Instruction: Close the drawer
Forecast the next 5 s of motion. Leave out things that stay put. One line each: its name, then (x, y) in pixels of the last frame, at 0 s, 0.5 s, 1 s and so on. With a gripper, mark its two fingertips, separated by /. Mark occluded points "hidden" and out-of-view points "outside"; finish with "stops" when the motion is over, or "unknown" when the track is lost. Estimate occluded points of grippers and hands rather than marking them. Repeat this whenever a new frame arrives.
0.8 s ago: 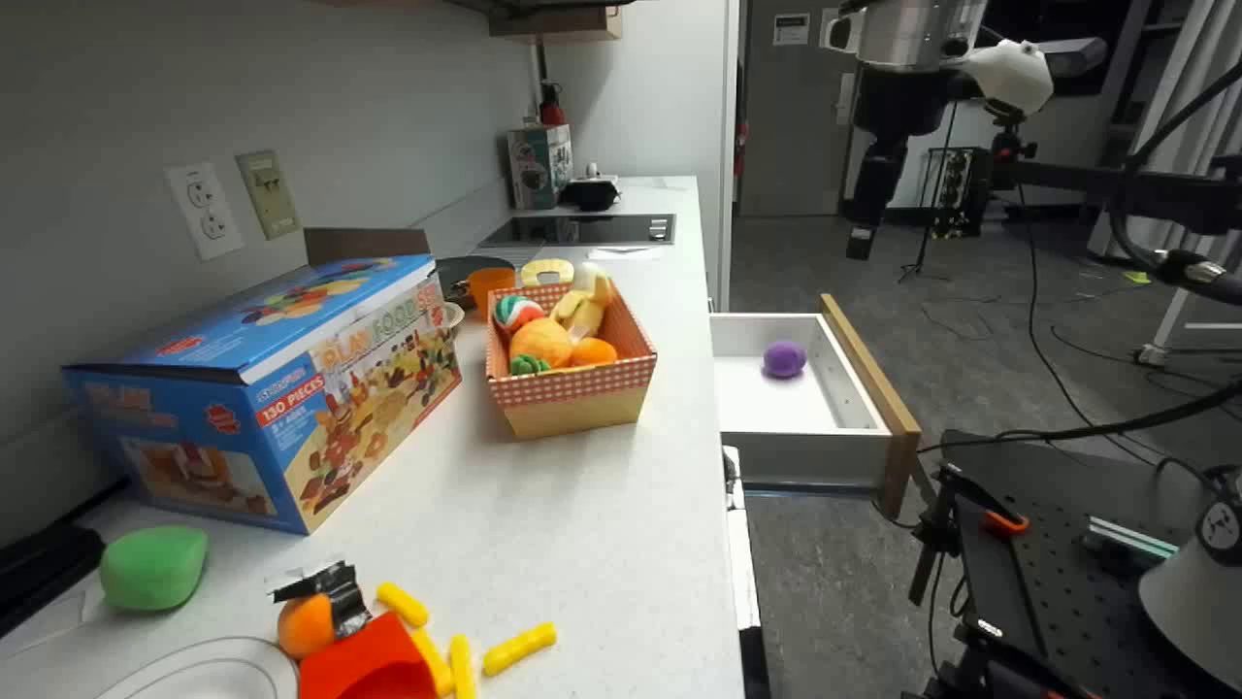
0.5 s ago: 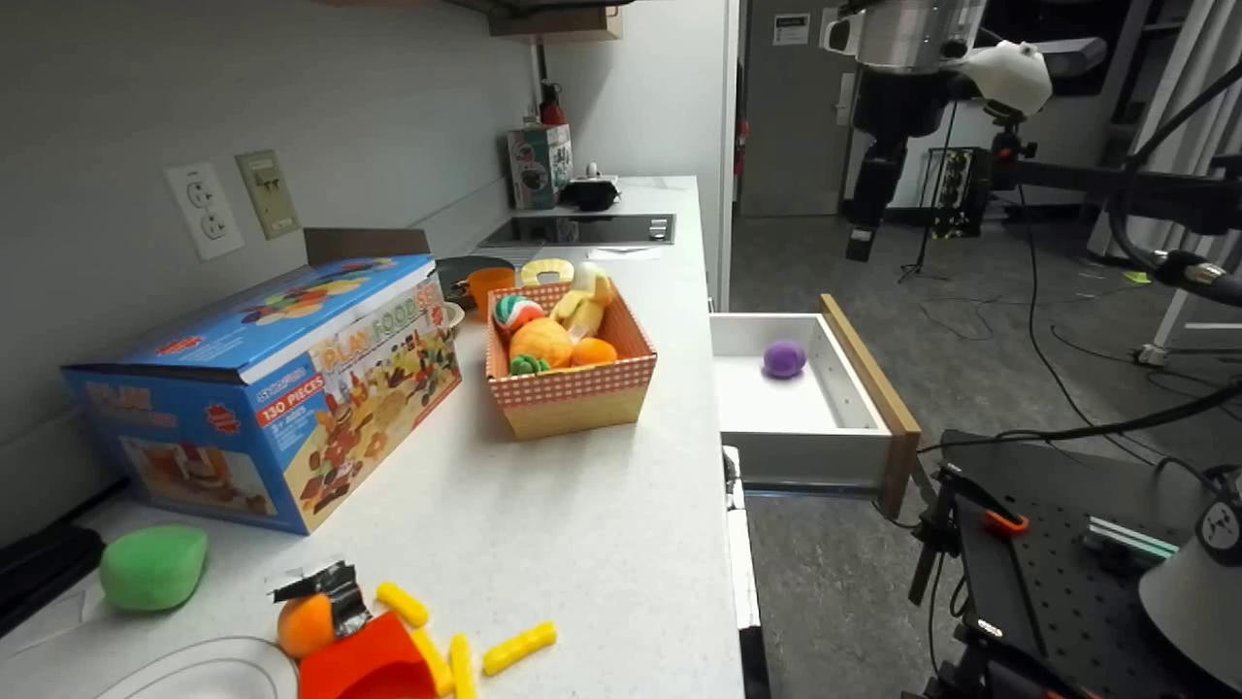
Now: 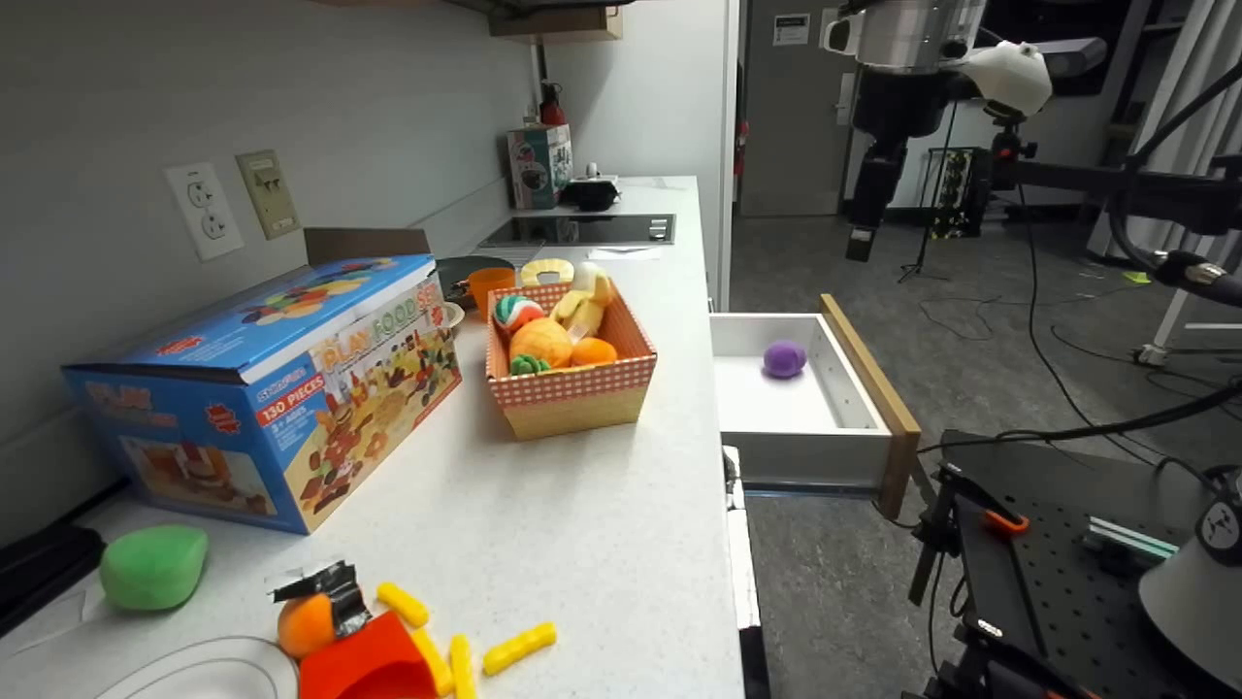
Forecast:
gripper: (870, 222)/(857, 256) (870, 222)/(857, 256) (870, 222)/(857, 256) (870, 222)/(857, 256) (870, 222)/(857, 256) (878, 228)/(862, 259) (894, 250)/(875, 279) (895, 252)/(876, 281) (888, 276)/(870, 311) (895, 302)/(882, 340) (904, 302)/(890, 340)

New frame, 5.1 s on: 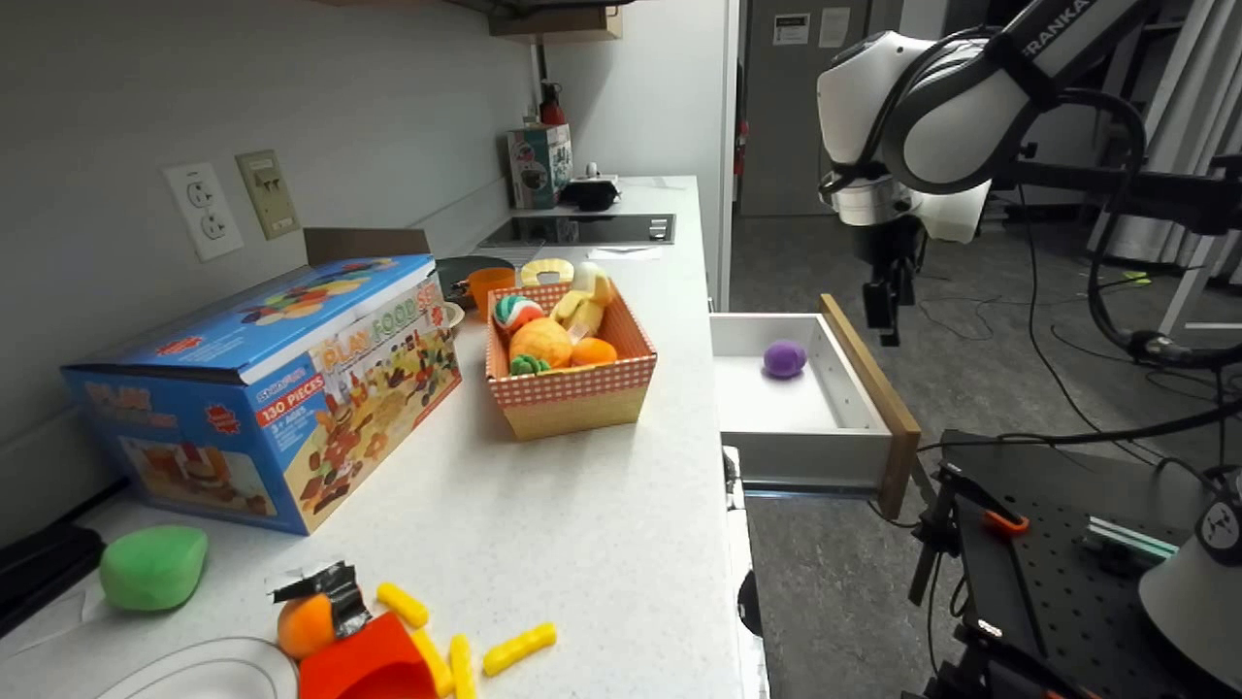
white drawer with wooden front: (807, 396) (807, 396) (807, 396) (807, 396) (790, 396) (767, 396) (737, 394) (702, 388) stops
purple plush toy: (784, 359) (784, 359) (784, 359) (784, 359) (766, 359) (743, 358) (712, 357) hidden hidden hidden hidden
gripper: (904, 302)/(890, 341) (907, 299)/(906, 339) (907, 327)/(914, 364) (903, 333)/(908, 370) (889, 350)/(892, 387) (855, 352)/(857, 388) (801, 365)/(801, 399) (749, 365)/(748, 400) (750, 352)/(750, 388) (774, 307)/(777, 345) (792, 265)/(797, 303)

